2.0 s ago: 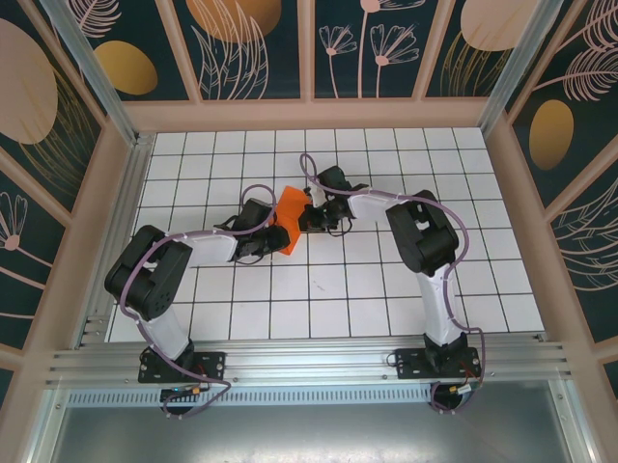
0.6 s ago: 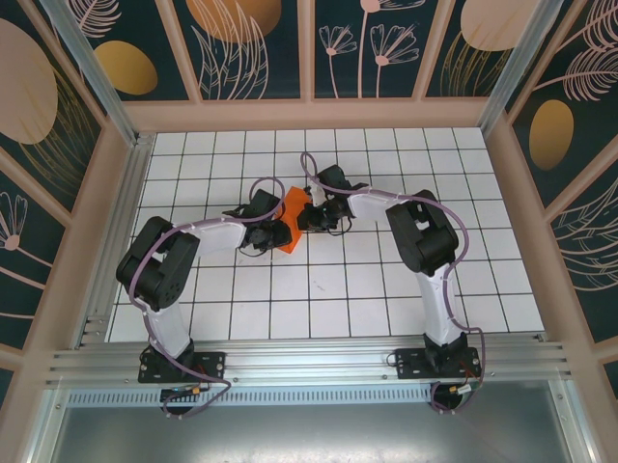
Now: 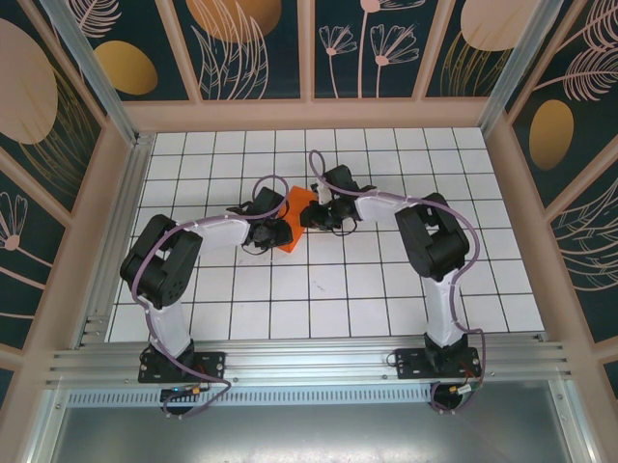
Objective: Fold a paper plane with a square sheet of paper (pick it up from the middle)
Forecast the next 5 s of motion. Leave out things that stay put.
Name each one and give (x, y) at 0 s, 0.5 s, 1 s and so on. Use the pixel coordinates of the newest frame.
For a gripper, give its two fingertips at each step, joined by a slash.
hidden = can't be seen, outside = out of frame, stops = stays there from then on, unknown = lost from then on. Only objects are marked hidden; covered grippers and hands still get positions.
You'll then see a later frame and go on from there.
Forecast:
robot's left gripper: (277, 241)/(286, 239) (277, 241)/(286, 239) (277, 240)/(286, 239) (277, 240)/(286, 239) (282, 227)/(289, 225) (291, 231)/(293, 230) (287, 236)/(290, 235) (295, 236)/(298, 234) (293, 243)/(296, 242) (292, 246)/(296, 244) (293, 249)/(297, 247)

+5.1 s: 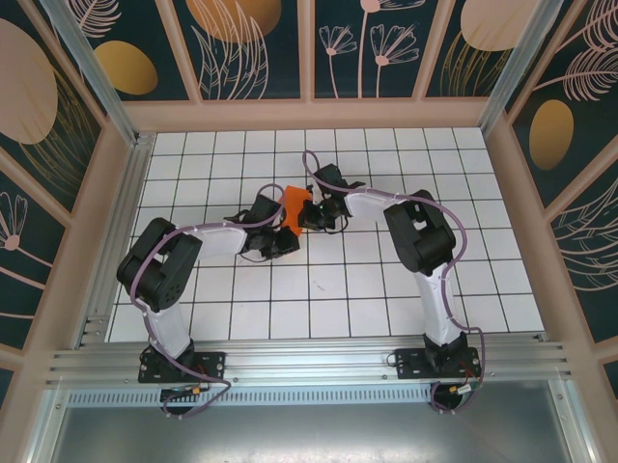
robot's left gripper: (293, 250)/(297, 248) (293, 249)/(298, 248) (294, 253)/(298, 252) (290, 227)/(293, 225) (286, 236)/(288, 235) (285, 236)/(286, 236) (285, 236)/(285, 236) (285, 233)/(286, 233) (287, 219)/(288, 218) (283, 216)/(285, 214) (277, 204)/(280, 202)

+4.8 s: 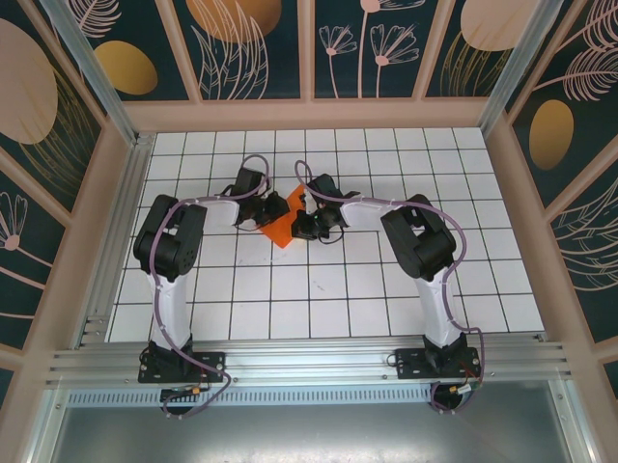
robot's left gripper: (284, 212)/(286, 210) (270, 202)/(272, 201) (271, 208)/(274, 206) (286, 224)/(289, 223) (286, 221)/(289, 220) (286, 221)/(288, 220) (286, 221)/(289, 219) (295, 224)/(297, 224) (296, 230)/(298, 229) (287, 219)/(290, 218) (286, 215)/(290, 214)
robot's right gripper: (295, 237)/(295, 237) (295, 236)/(295, 236) (305, 236)/(305, 236) (307, 238)/(307, 238) (306, 237)/(309, 237) (292, 242)/(292, 242) (298, 246)/(298, 246) stops

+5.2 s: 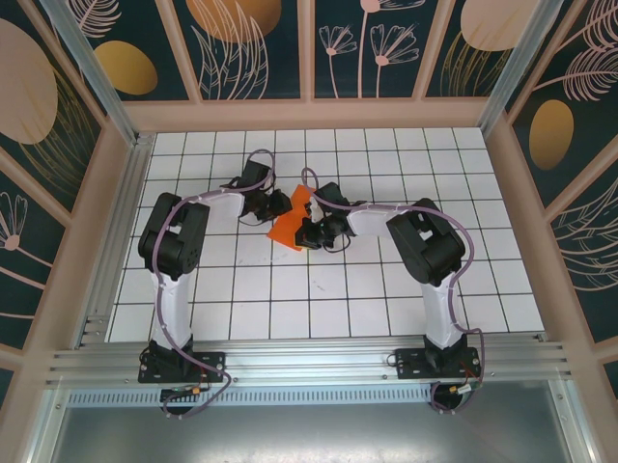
robot's left gripper: (284, 211)/(288, 209) (265, 202)/(274, 197) (258, 225)/(269, 217) (269, 224)/(278, 215) (276, 232)/(285, 222) (278, 232)/(287, 222) (283, 229)/(292, 216) (285, 227)/(295, 214) (289, 218)/(296, 207) (290, 212)/(293, 206) (289, 212)/(291, 208)
robot's right gripper: (297, 246)/(297, 246) (293, 244)/(297, 245) (299, 205)/(307, 207) (298, 214)/(304, 215) (303, 216)/(308, 219) (303, 224)/(303, 225) (303, 223)/(303, 223) (303, 221)/(303, 221) stops

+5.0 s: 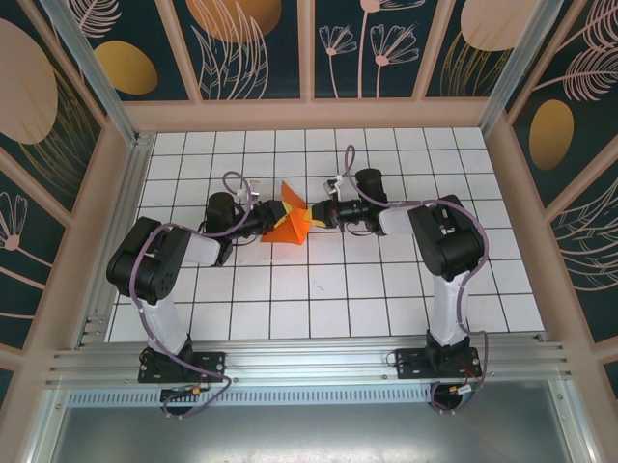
orange paper sheet: (289, 216) (292, 212) (236, 201) (260, 210) (288, 217) (296, 220) (301, 223) (304, 225) (301, 224) (299, 226) (302, 231)
robot's left gripper: (289, 212)/(291, 209) (288, 210)/(288, 210) (246, 184)/(246, 184) (275, 216)/(275, 216) (304, 227)/(311, 231) (329, 203)/(348, 207) (273, 219)/(292, 213) (291, 230)/(299, 226) (288, 232)/(297, 228) stops
robot's right gripper: (305, 217)/(305, 217) (306, 212)/(312, 219) (342, 196)/(360, 206) (367, 202)/(386, 214) (382, 203)/(399, 217) (373, 204)/(391, 218) (324, 234)/(342, 243) (317, 232)/(334, 241) (313, 235)/(330, 244) (308, 238)/(321, 246) (318, 244)/(318, 244)

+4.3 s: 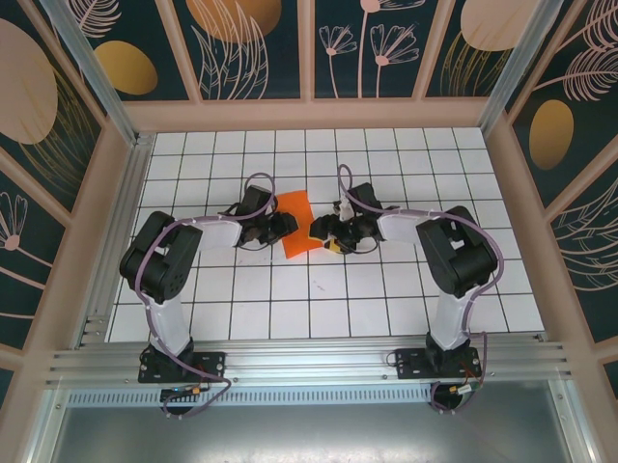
orange paper sheet: (297, 224) (301, 229) (305, 234) (305, 235) (304, 232) stops
robot's left gripper: (286, 233)/(295, 228) (286, 233)/(295, 227) (291, 221)/(301, 215) (289, 232)/(295, 228) (289, 231)/(295, 228) (290, 231)/(295, 228) (286, 214)/(292, 211) (281, 222)/(286, 220) stops
robot's right gripper: (310, 237)/(325, 246) (312, 240)/(316, 243) (326, 250)/(326, 250) (323, 250)/(328, 253) (324, 247)/(324, 247) (305, 236)/(305, 236) (304, 242)/(304, 242) (303, 240)/(303, 240) (298, 235)/(298, 235) (302, 242)/(303, 242) (303, 241)/(304, 241)

